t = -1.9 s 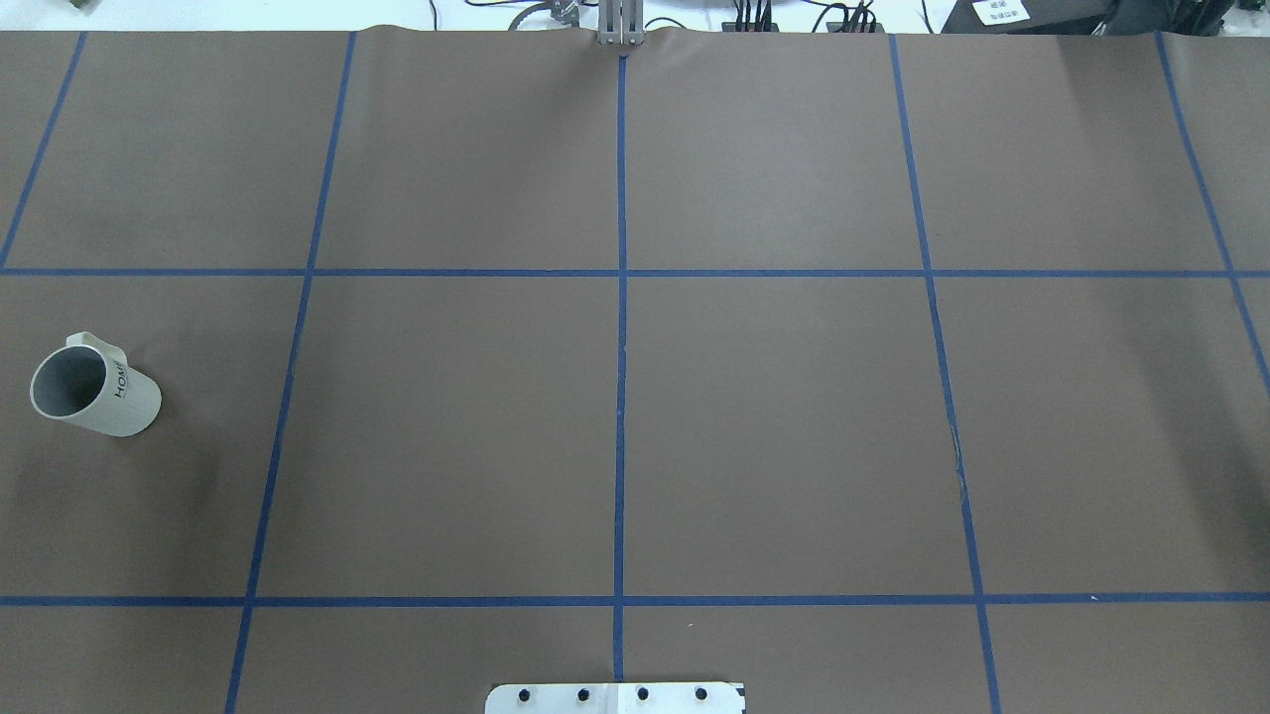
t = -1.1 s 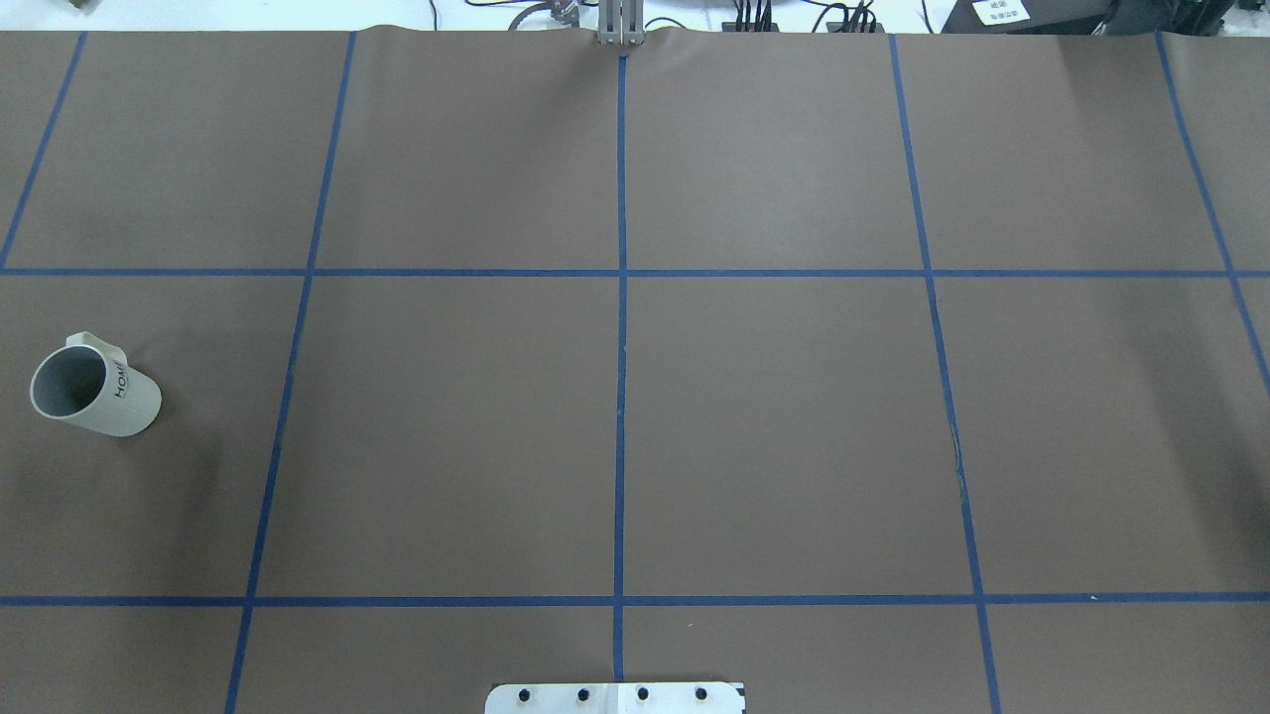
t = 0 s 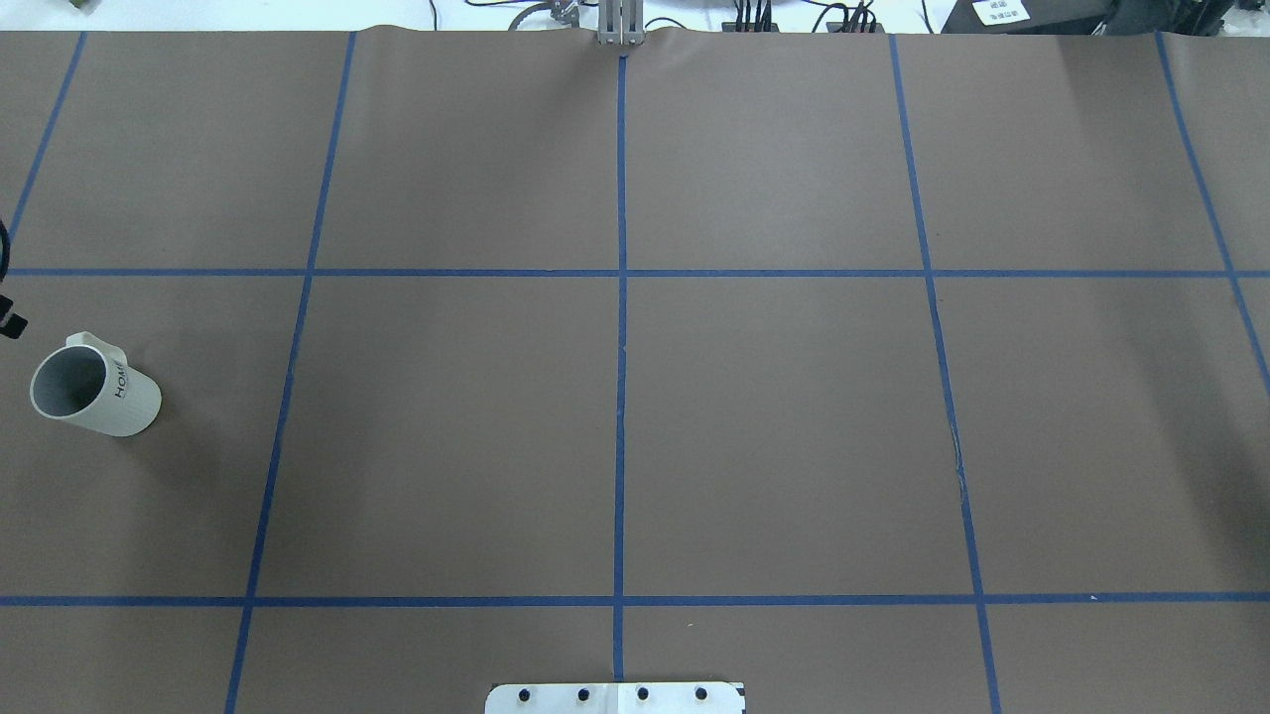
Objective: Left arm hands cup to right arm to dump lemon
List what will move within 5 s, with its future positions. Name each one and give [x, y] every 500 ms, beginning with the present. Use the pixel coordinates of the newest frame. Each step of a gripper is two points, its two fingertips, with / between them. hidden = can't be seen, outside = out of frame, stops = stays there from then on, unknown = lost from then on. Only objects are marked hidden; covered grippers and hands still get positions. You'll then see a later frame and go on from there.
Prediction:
white mug: [97, 387] [97, 387] [97, 387] [100, 385] [107, 381] [125, 361] [173, 298] [258, 246] [417, 218] [501, 201] [572, 186]
yellow-green lemon: hidden hidden hidden hidden hidden hidden hidden hidden [429, 224] [504, 206] [574, 190]
robot's left gripper: outside/[17, 329] outside/[43, 348] outside/[51, 369] [13, 375]/[80, 393] [45, 387]/[79, 396] [68, 362]/[71, 363] [83, 299]/[87, 299] [217, 254]/[220, 253] [369, 229]/[373, 228] [462, 213]/[465, 212] [534, 202]/[537, 200]
robot's right gripper: outside outside outside outside outside outside outside outside [1164, 191]/[1222, 159] [954, 168]/[1021, 141] [795, 223]/[865, 197]

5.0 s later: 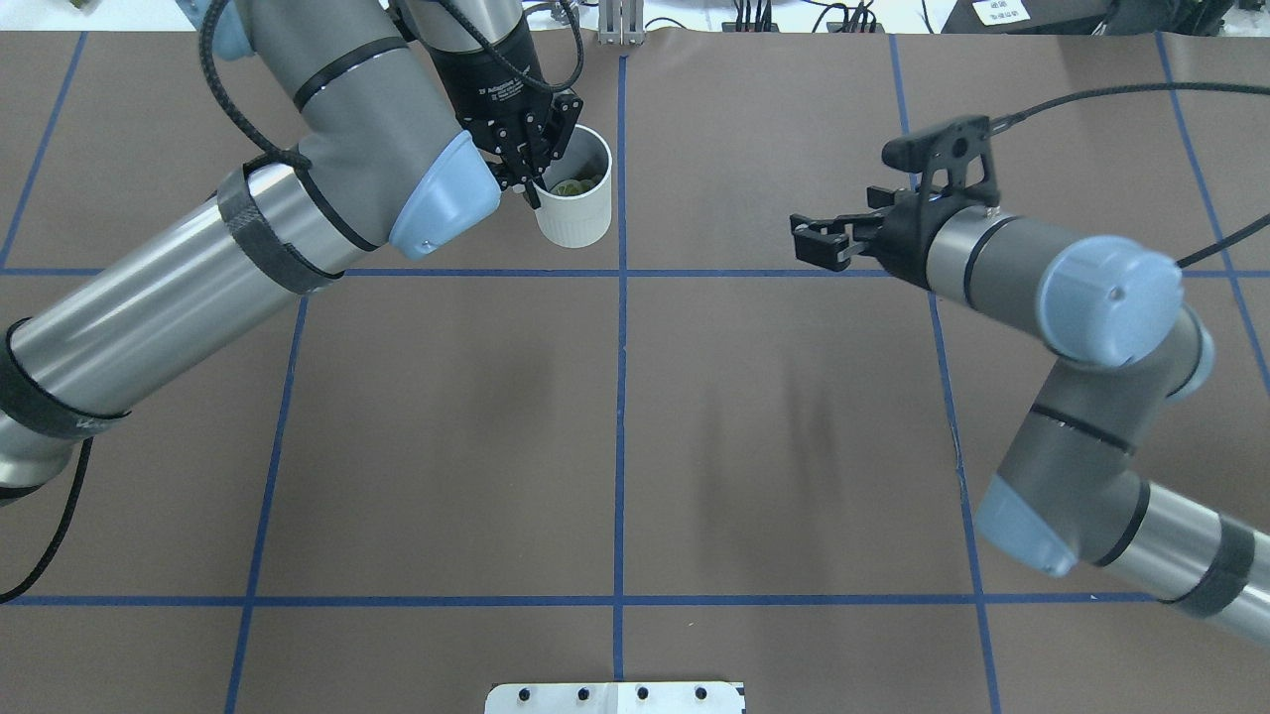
white mug: [571, 186] [598, 185] [624, 208] [640, 239] [648, 258] [652, 260] [655, 263] [659, 274] [664, 281] stops
yellow-green lemon: [574, 190] [602, 185] [629, 207] [648, 239] [656, 256] [660, 259] [663, 263] [667, 272] [671, 281] stops
robot's left gripper: [533, 202]/[537, 200] [565, 200]/[568, 198] [595, 229]/[598, 226] [613, 261]/[616, 259] [619, 277]/[622, 275] [625, 281]/[628, 278] [626, 282]/[629, 280] [630, 293]/[633, 290] [634, 302]/[637, 300] stops
robot's right gripper: [796, 223]/[866, 197] [685, 309]/[761, 278] [640, 326]/[719, 296] [624, 309]/[707, 283] [623, 307]/[706, 281] [618, 317]/[701, 291] [618, 319]/[700, 292] [618, 312]/[701, 287] stops

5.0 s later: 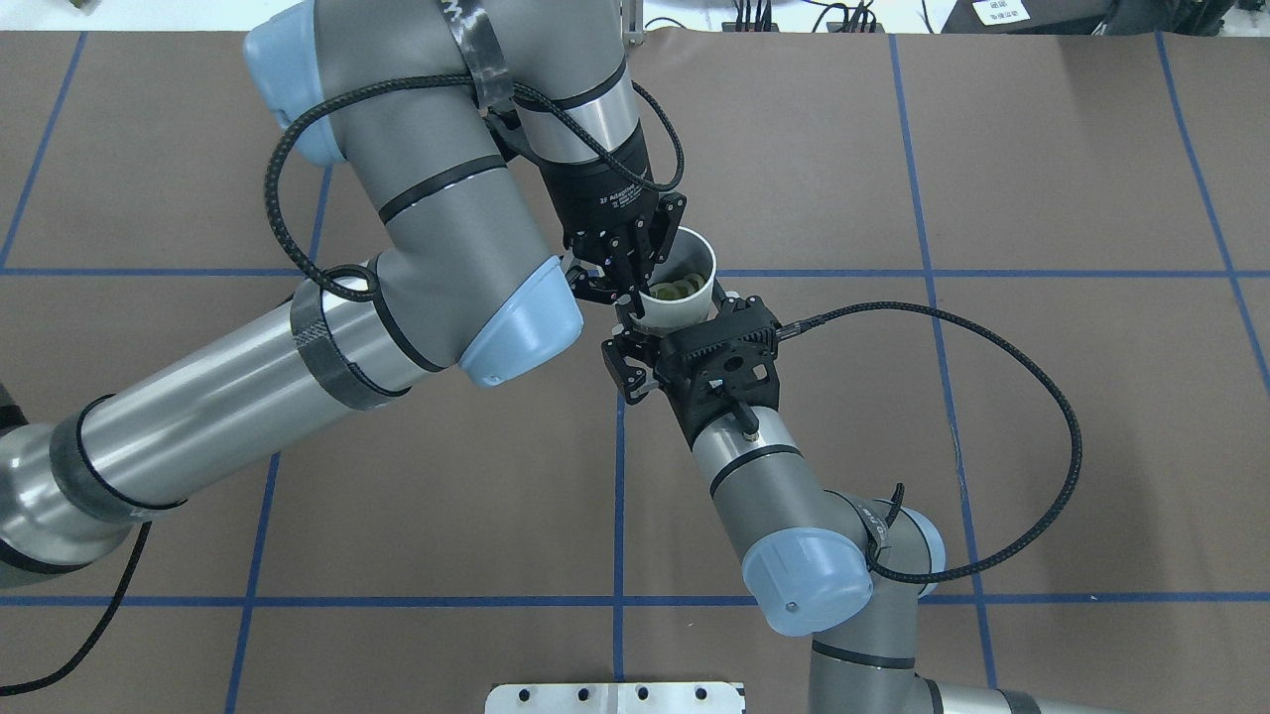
white mug: [669, 286] [669, 286] [669, 286] [669, 276] [746, 238] [913, 218] [1055, 215] [1148, 230] [1240, 245] hidden hidden
yellow-green lemon: [675, 288] [675, 289] [675, 290] [677, 284] [753, 250] hidden hidden hidden hidden hidden hidden
robot's left gripper: [638, 310]/[641, 308] [638, 311]/[641, 308] [624, 317]/[658, 290] [572, 251]/[652, 182] [530, 210]/[609, 143] [517, 213]/[595, 149] [518, 218]/[596, 155] [520, 222]/[597, 161] [523, 227]/[600, 166] [526, 231]/[602, 172] [531, 235]/[608, 176]
robot's right gripper: [622, 307]/[706, 282] [624, 306]/[703, 282] [627, 305]/[701, 282] [628, 298]/[703, 277] [688, 261]/[761, 247] [849, 238]/[916, 231] [1015, 218]/[1078, 209] [1120, 221]/[1181, 219] [1204, 259]/[1265, 258] outside outside

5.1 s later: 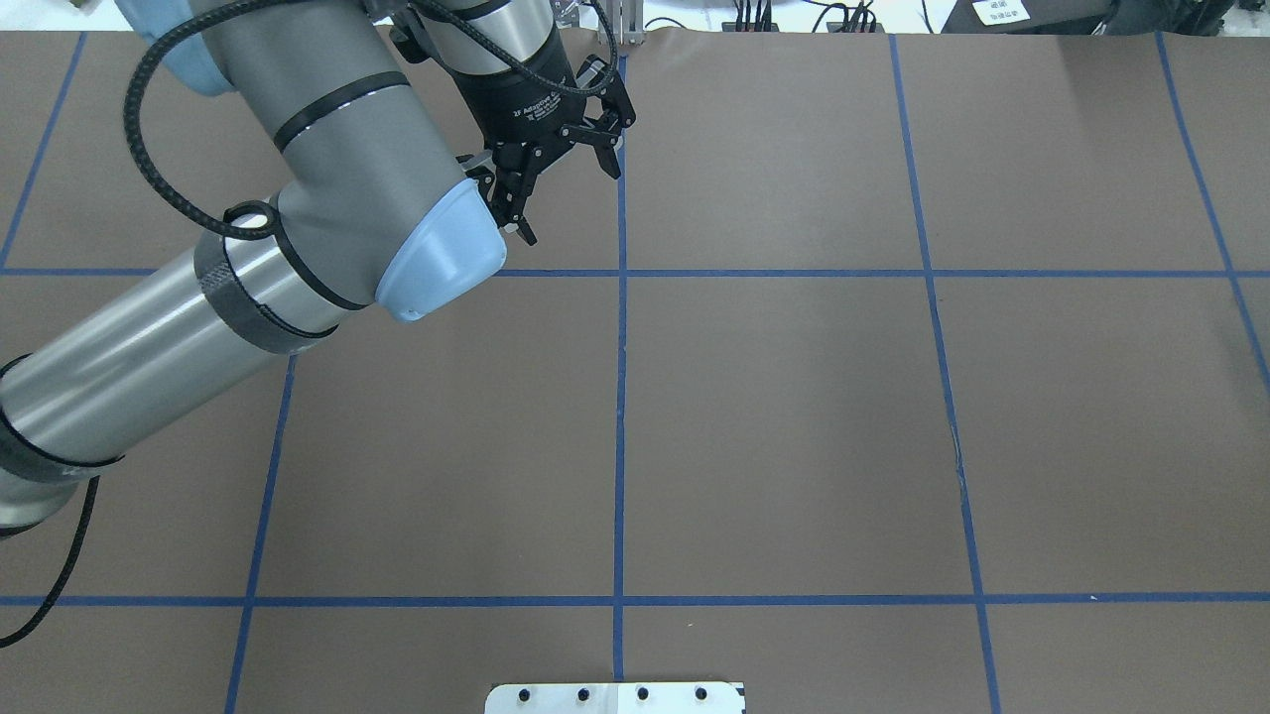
robot's left gripper: [532, 235]/[608, 176] [532, 233]/[608, 173] [528, 229]/[605, 169] [526, 226]/[603, 165] [526, 226]/[603, 166] [528, 224]/[605, 163] [519, 205]/[596, 142] [520, 187]/[599, 123] [517, 177]/[597, 112] stops

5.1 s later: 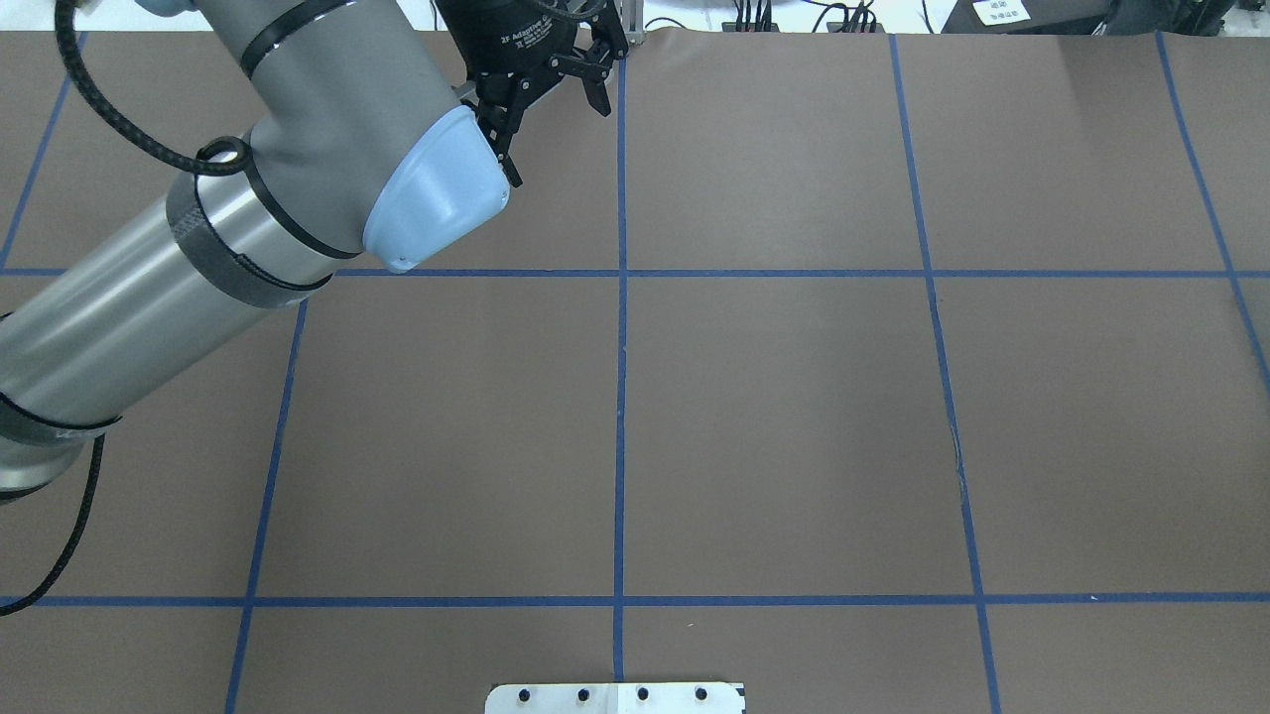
white mug: hidden hidden [1207, 208] [1032, 207] [866, 208] [770, 224] [711, 249] [697, 255] [689, 258] [687, 263] [685, 268]
robot's left gripper: [516, 177]/[597, 113] [518, 178]/[600, 115] [518, 175]/[602, 115] [550, 177]/[637, 119] [589, 177]/[675, 121] [621, 221]/[707, 170] [635, 243]/[710, 202] [644, 246]/[702, 213] [640, 249]/[698, 216] [623, 258]/[678, 227] [629, 284]/[677, 258]
robot's right gripper: outside outside [1178, 173]/[1156, 226] [984, 173]/[1015, 206] [811, 217]/[873, 227] [723, 235]/[795, 233] [675, 259]/[749, 253] [652, 267]/[729, 266] [638, 260]/[715, 262] stops

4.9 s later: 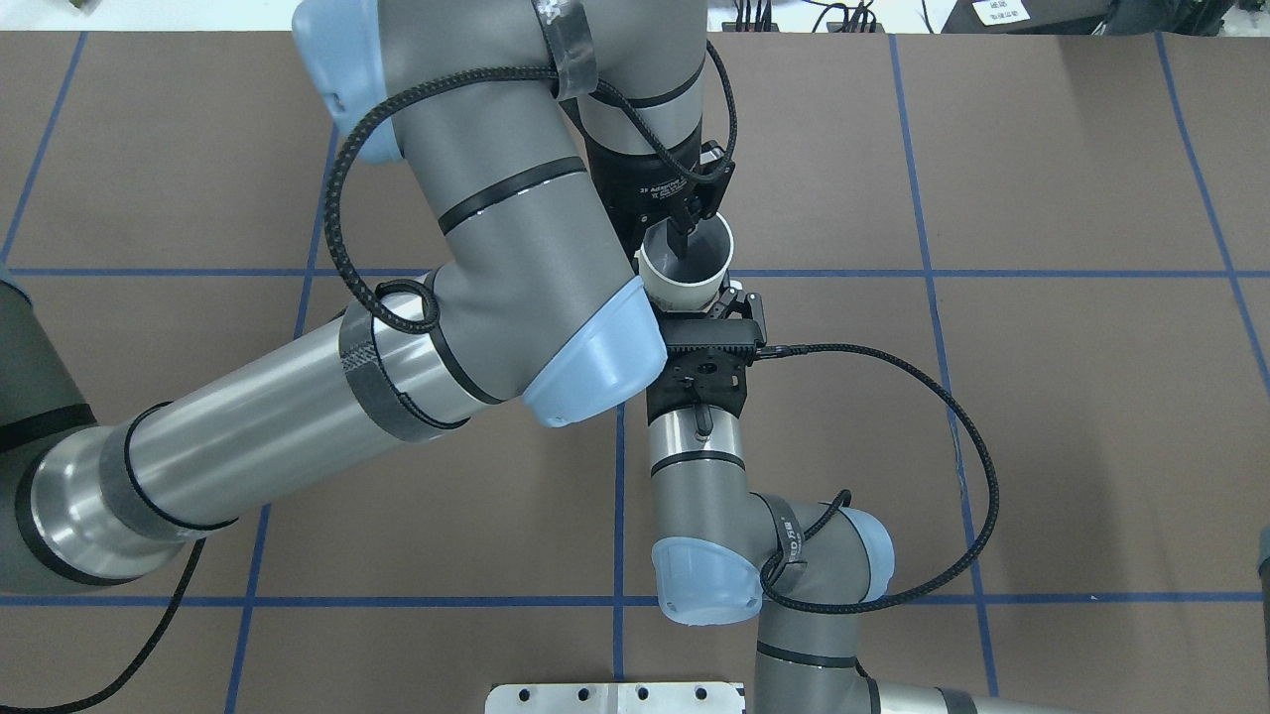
white mug: [685, 268] [686, 269] [688, 270] [689, 270] [690, 270] [690, 271] [690, 272] [667, 210] [536, 174] [360, 221] [232, 258]
robot's left gripper: [626, 277]/[675, 250] [638, 288]/[674, 269] [639, 288]/[673, 270] [638, 288]/[671, 270] [640, 287]/[667, 273] [652, 280]/[654, 279] [651, 277]/[654, 275] [633, 219]/[635, 217] [488, 181]/[491, 180] [302, 230]/[306, 230] [146, 274]/[149, 274]
robot's right gripper: [639, 262]/[717, 263] [639, 262]/[717, 263] [640, 263]/[718, 263] [642, 264]/[720, 264] [642, 265]/[720, 266] [639, 272]/[717, 272] [634, 280]/[721, 278] [643, 301]/[729, 298] [685, 313]/[767, 304] [764, 271]/[839, 259] [901, 229]/[973, 216]

